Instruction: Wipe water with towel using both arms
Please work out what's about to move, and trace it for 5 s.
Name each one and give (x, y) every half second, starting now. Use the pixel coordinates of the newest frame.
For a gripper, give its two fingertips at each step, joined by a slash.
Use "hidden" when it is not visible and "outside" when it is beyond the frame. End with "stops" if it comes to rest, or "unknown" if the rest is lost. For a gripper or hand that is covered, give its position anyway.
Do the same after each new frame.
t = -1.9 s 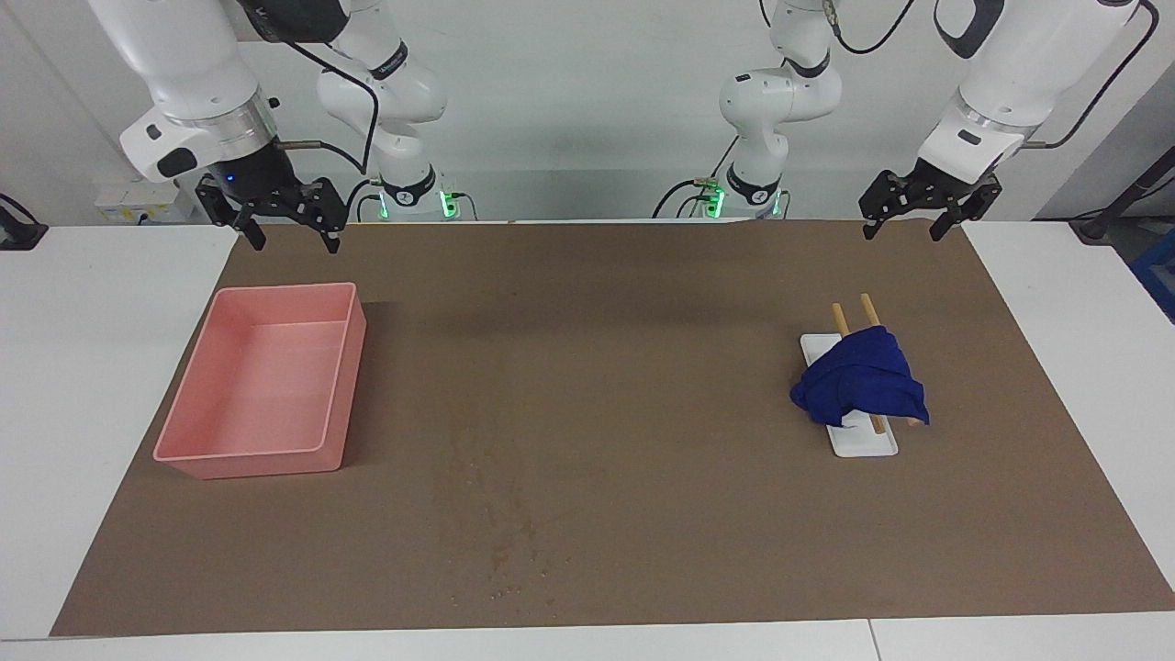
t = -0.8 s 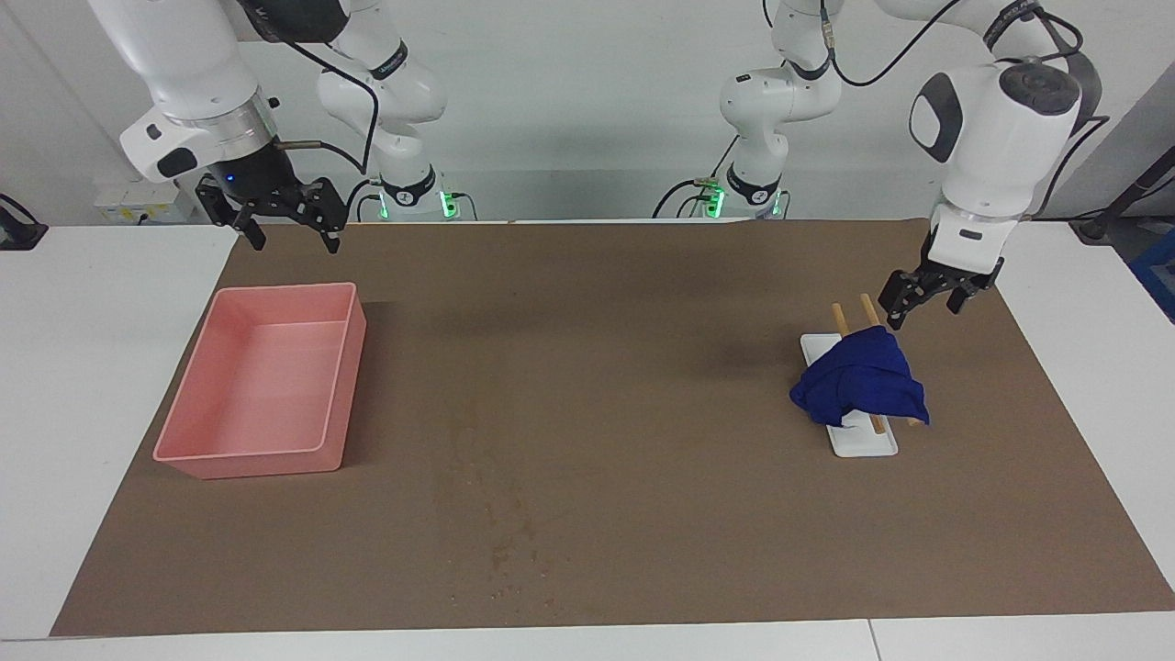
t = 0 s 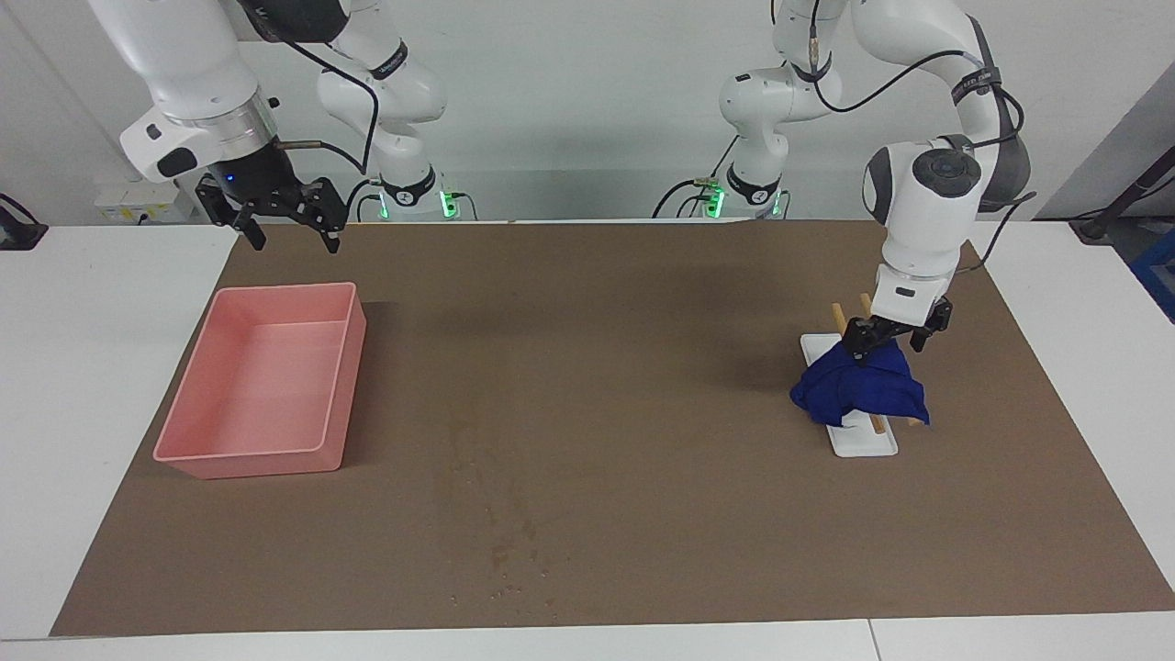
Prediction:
blue towel: (861, 380) (861, 381) (861, 380) (838, 366) (789, 339) (746, 320) (658, 305) (591, 296) (589, 298) (586, 300) (570, 306)
robot's left gripper: (859, 366)/(911, 350) (856, 369)/(899, 358) (886, 364)/(896, 361) (870, 342)/(877, 339) (825, 315)/(825, 309) (768, 283)/(764, 276) (656, 265)/(654, 259) (611, 253)/(611, 249) (608, 256)/(607, 253) (611, 258)/(610, 253) (695, 288)/(680, 264)
robot's right gripper: (263, 244)/(332, 248) (263, 244)/(332, 248) (252, 244)/(321, 249) (258, 244)/(327, 248) (288, 241)/(353, 246) (385, 230)/(437, 246) (518, 247)/(546, 276) (582, 257)/(608, 287) (584, 263)/(607, 291) (587, 280)/(590, 285) (567, 277)/(571, 281)

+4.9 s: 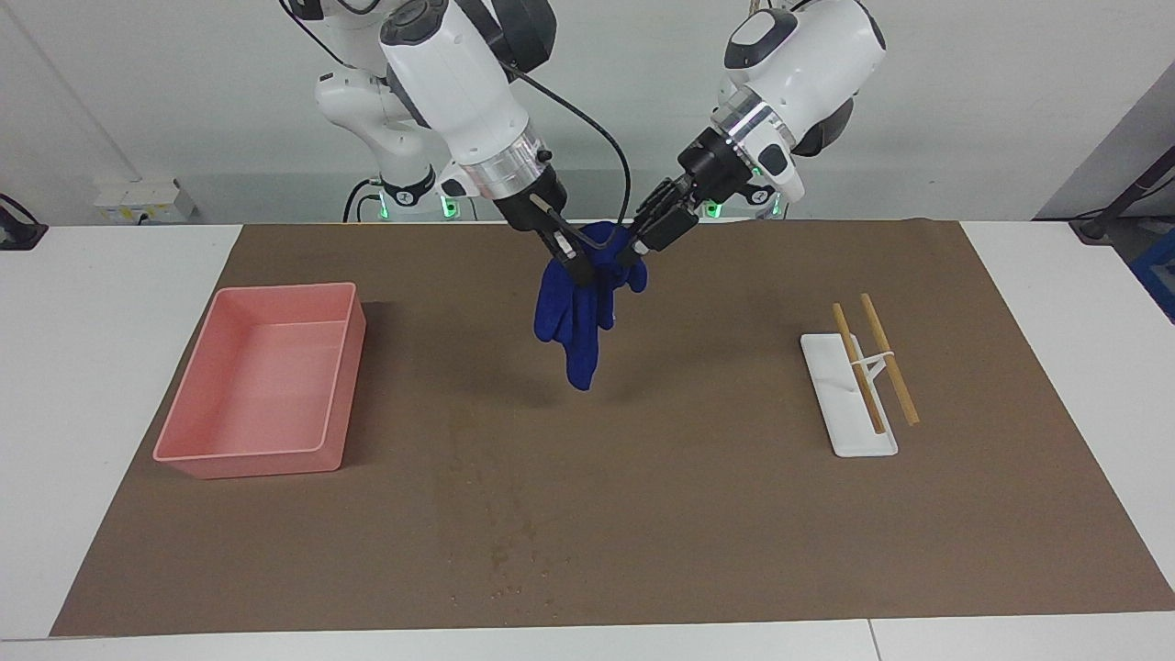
blue towel: (582, 301) (537, 320) (480, 382) (445, 426) (458, 430) (458, 437) (456, 444) (456, 445) (456, 426) (454, 384) (454, 337)
robot's left gripper: (654, 274)/(644, 254) (725, 303)/(741, 283) (799, 280)/(856, 276) (855, 246)/(918, 246) (841, 251)/(904, 251) (854, 250)/(916, 250) stops
robot's right gripper: (576, 277)/(580, 282) (535, 292)/(540, 296) (451, 355)/(457, 358) (442, 403)/(448, 406) (456, 407)/(462, 409) (462, 432)/(468, 434) (461, 447)/(468, 449) (464, 444)/(470, 446) (462, 408)/(468, 410) (459, 347)/(465, 349) (455, 303)/(460, 306)

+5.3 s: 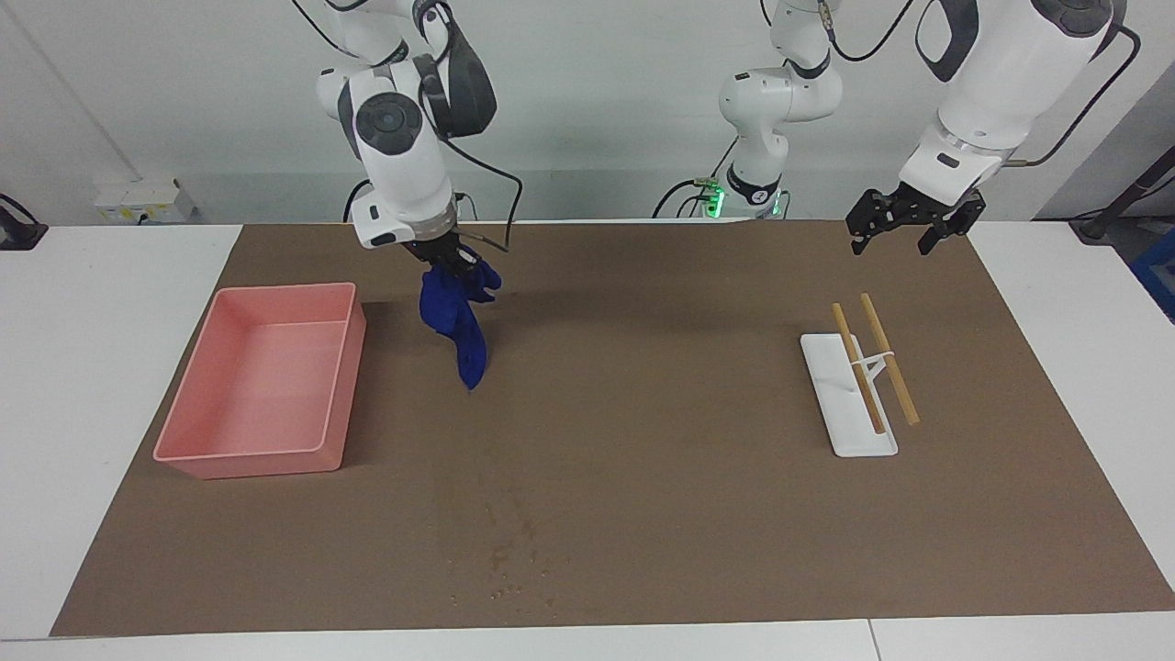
blue towel: (457, 312) (336, 315) (296, 328) (308, 328) (319, 338) stops
robot's right gripper: (441, 272)/(448, 275) (325, 275)/(332, 278) (253, 294)/(260, 296) (295, 302)/(302, 303) (275, 294)/(306, 300) (245, 266)/(309, 271) (273, 239)/(341, 243) (282, 234)/(351, 236) (276, 227)/(344, 231) stops

